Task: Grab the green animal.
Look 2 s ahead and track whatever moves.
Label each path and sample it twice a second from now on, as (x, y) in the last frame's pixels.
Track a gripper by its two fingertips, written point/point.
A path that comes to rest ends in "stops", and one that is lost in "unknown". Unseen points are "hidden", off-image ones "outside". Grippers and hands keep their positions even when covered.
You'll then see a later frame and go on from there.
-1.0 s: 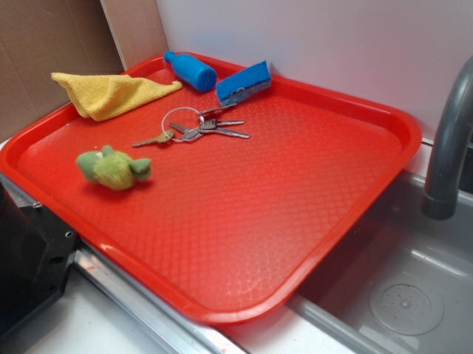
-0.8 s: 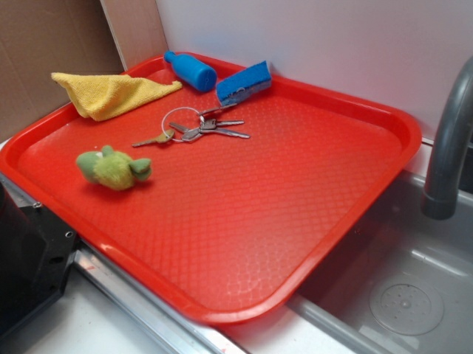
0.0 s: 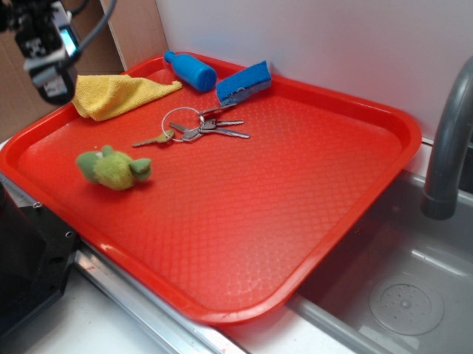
green plush animal: (114, 169) (114, 169) (114, 169) (113, 169) (98, 116)
robot's right gripper: (79, 55)/(80, 84) (102, 111)/(94, 151) (118, 140)/(111, 177) (131, 166)/(125, 195) (116, 122)/(121, 142)

